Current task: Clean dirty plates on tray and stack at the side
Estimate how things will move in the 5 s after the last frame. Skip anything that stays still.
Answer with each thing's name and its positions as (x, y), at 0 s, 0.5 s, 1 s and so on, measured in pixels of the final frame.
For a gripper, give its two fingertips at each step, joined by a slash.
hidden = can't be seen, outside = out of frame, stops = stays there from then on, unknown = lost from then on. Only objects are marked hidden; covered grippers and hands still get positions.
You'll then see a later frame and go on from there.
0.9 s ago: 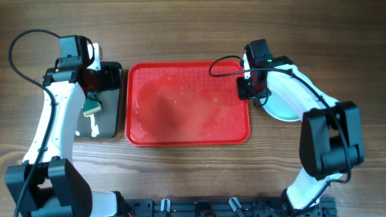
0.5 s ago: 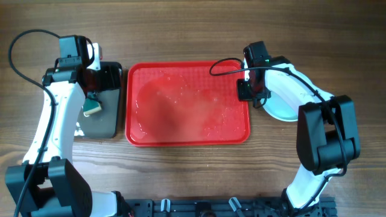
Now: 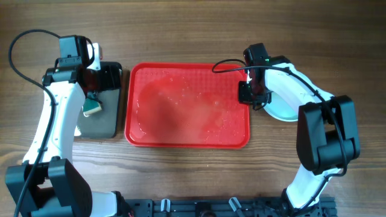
robot's left gripper: (94, 83)/(120, 78) (92, 84)/(122, 78) (92, 84)/(122, 78) (78, 72)/(112, 67) (67, 102)/(107, 98) (90, 113)/(124, 111) (93, 115)/(126, 114) stops
robot's right gripper: (247, 103)/(249, 103) (243, 58)/(264, 60) (245, 31)/(278, 35) (246, 30)/(278, 37) (246, 31)/(278, 37) (246, 31)/(278, 37) (246, 31)/(278, 37) (256, 28)/(289, 36) (276, 62)/(313, 61) (275, 107)/(308, 105) (272, 111)/(305, 108)

